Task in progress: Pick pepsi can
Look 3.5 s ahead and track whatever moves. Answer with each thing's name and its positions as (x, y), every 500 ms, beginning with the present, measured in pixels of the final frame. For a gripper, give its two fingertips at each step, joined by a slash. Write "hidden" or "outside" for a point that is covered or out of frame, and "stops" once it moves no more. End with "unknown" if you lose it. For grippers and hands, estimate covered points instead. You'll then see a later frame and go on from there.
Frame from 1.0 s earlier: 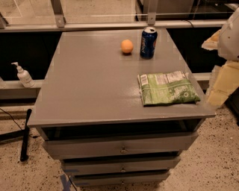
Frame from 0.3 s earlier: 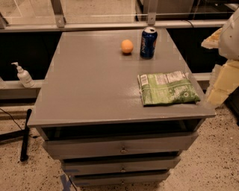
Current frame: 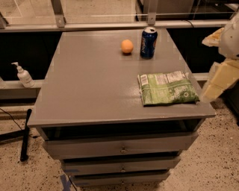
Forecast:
blue Pepsi can: (149, 43) (149, 43) (149, 43) (149, 43) (149, 43) (148, 43) (148, 40) (149, 38)
robot gripper with yellow fingers: (203, 99)/(203, 42) (188, 82)/(197, 35) (171, 66)/(187, 30) (156, 56)/(174, 28) (146, 50)/(160, 30) (140, 45)/(147, 33) (141, 40)/(146, 32) (143, 37)/(147, 30)

